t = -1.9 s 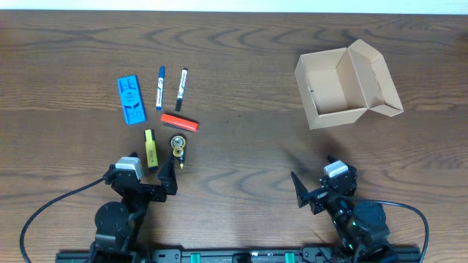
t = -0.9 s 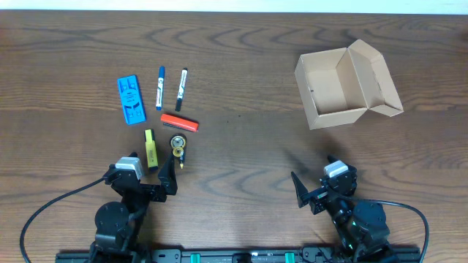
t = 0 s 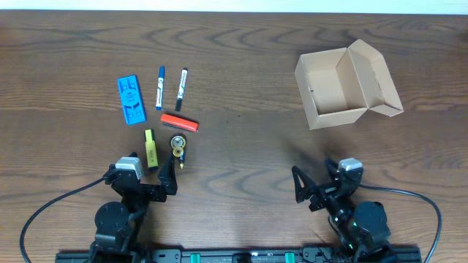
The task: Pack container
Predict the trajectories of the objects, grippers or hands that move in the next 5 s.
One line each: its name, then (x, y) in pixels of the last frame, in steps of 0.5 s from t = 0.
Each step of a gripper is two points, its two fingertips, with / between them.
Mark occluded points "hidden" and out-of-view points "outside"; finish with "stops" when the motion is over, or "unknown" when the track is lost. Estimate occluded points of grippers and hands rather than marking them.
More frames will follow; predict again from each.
open cardboard box: (347, 85) (347, 85) (347, 85) (347, 85) (347, 85) (321, 77) (280, 76) (261, 81) (258, 86) (257, 91) (258, 98)
robot's right gripper: (295, 167)/(325, 160) (305, 145)/(334, 145) (330, 96)/(357, 115) (328, 77)/(353, 104) (323, 94)/(344, 121) (330, 112)/(330, 112) (305, 97)/(305, 97) (300, 104)/(300, 104) (299, 104)/(299, 104) (289, 111)/(298, 111) (284, 110)/(307, 111)

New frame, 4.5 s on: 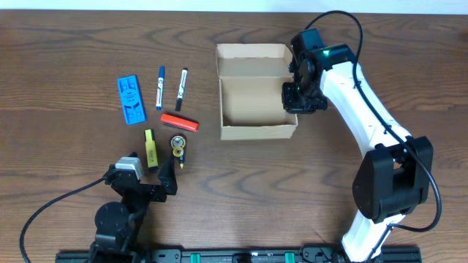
open cardboard box: (257, 91) (258, 98) (259, 102) stops
robot's left gripper: (137, 153)/(172, 156) (137, 153)/(172, 156) (137, 153)/(172, 156) (137, 153)/(172, 156) (140, 153)/(174, 156) (124, 152)/(162, 154) (104, 105)/(148, 107) (93, 95)/(132, 92) (103, 88)/(137, 84) (118, 100)/(148, 97) (121, 99)/(145, 96)
robot's right gripper: (289, 111)/(298, 111) (284, 110)/(307, 111) (306, 117)/(333, 115) (321, 166)/(364, 156) (324, 170)/(368, 160) stops

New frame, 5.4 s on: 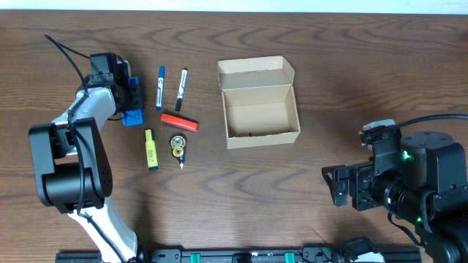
blue whiteboard eraser: (131, 101) (184, 92) (226, 97) (253, 121) (257, 125) (255, 128) (252, 131) stops
robot's left gripper: (125, 101)/(140, 99) (147, 65)/(166, 68) (239, 85)/(250, 102) (261, 110)/(264, 128) (261, 112)/(263, 129) (257, 112)/(258, 129) (258, 107)/(260, 130) (232, 72)/(249, 93) (144, 79)/(178, 74) (155, 110)/(182, 89) (175, 126)/(197, 101)

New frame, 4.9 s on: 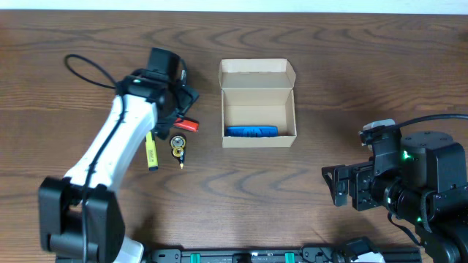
red stapler: (180, 122) (180, 122) (180, 122) (180, 122) hidden hidden hidden hidden hidden (203, 109) (250, 105)
robot's left gripper: (169, 126)/(191, 100) (183, 129)/(202, 103) (186, 129)/(203, 104) (189, 130)/(202, 109) (189, 133)/(201, 114) (188, 133)/(198, 118) (188, 133)/(194, 123) (188, 134)/(191, 130) (178, 126)/(183, 124) (209, 117)/(214, 120) (238, 105)/(239, 110)

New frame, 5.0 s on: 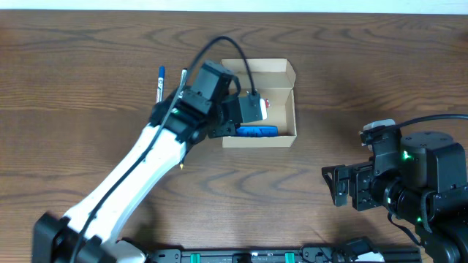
red stapler: (250, 105) hidden hidden hidden (241, 113) stops
robot's left gripper: (238, 105)/(239, 110) (240, 102)/(240, 107) (239, 101)/(239, 105) (237, 97)/(237, 101) (237, 87)/(239, 109) (226, 84)/(237, 109) (168, 114)/(189, 130) (131, 123)/(156, 130) (152, 147)/(176, 148) (163, 145)/(188, 144) (165, 146)/(193, 145)

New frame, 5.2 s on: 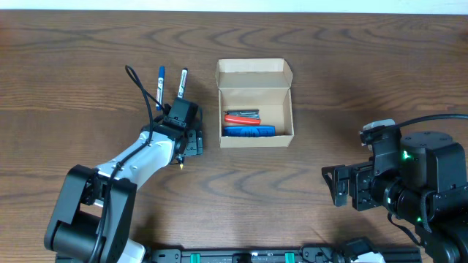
yellow and black correction tape: (178, 150) (179, 150) (177, 154) (190, 123) hidden hidden hidden hidden hidden (247, 110) (247, 110)
robot's left gripper: (166, 145)/(194, 144) (173, 143)/(193, 143) (174, 148)/(188, 147) (181, 105)/(196, 108) (233, 93)/(243, 106) (248, 104)/(250, 119) (257, 109)/(258, 123) (257, 109)/(257, 128) (248, 101)/(252, 120) (172, 97)/(187, 112) (131, 124)/(149, 127)

